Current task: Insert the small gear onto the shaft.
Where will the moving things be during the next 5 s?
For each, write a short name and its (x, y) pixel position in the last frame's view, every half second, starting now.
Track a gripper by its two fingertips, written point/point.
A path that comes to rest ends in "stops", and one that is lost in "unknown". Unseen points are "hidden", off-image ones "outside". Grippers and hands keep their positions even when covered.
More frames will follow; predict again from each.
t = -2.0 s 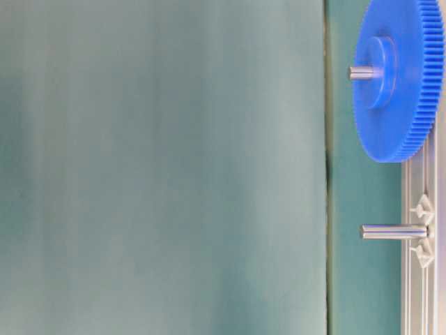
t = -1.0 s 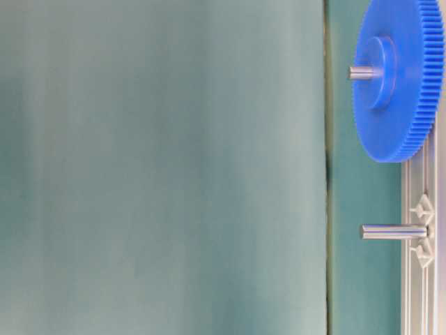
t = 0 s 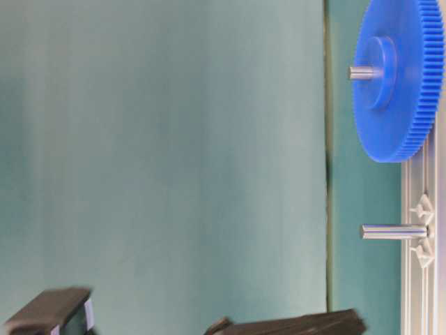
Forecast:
black robot gripper: (365, 327)/(357, 314) (417, 294)/(413, 286) (445, 272)/(445, 266) (445, 260)/(445, 252) (445, 251)/(445, 242) (445, 253)/(445, 240) (445, 264)/(445, 239) (445, 269)/(445, 240) (445, 270)/(445, 243) stops

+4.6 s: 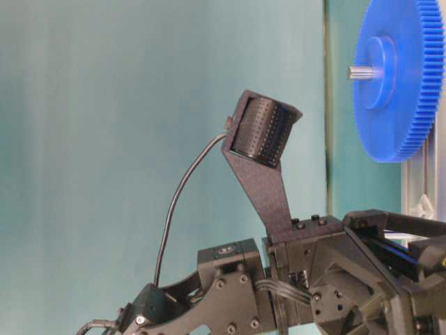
small blue gear: hidden hidden hidden hidden hidden hidden (423, 238) (374, 232) (291, 243) (245, 241) (253, 237)
black robot gripper: (445, 269)/(445, 243) (445, 271)/(445, 244) (445, 268)/(445, 245) (445, 265)/(445, 245) (445, 259)/(445, 243) (445, 254)/(445, 237) (423, 254)/(417, 232) (366, 237)/(346, 217) (281, 249)/(272, 226) (235, 246)/(229, 226) (245, 241)/(237, 222)

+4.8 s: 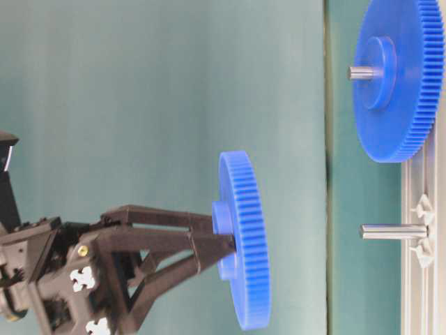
small blue gear: (244, 240) (268, 232) (293, 226) (322, 232) (351, 238) (358, 238) (361, 235) (363, 234) (364, 234) (371, 233) (391, 233)
black robot gripper: (234, 244)/(228, 225) (261, 236)/(252, 219) (287, 230)/(275, 215) (318, 235)/(302, 220) (348, 241)/(329, 225) (356, 241)/(338, 224) (359, 239)/(341, 222) (361, 238)/(344, 221) (361, 242)/(344, 225) (359, 253)/(340, 236) (348, 248)/(324, 230)

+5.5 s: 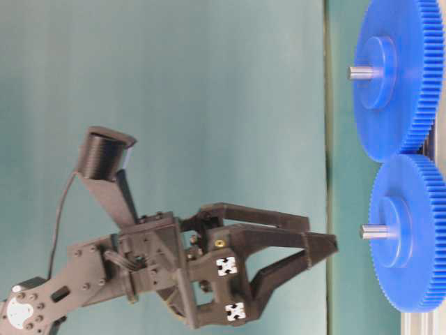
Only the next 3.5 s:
black robot gripper: (337, 244)/(309, 225) (281, 243)/(261, 225) (228, 239)/(216, 223) (196, 231)/(188, 217) (191, 250)/(187, 234) (200, 249)/(194, 234) (208, 251)/(201, 235) (216, 253)/(208, 236)

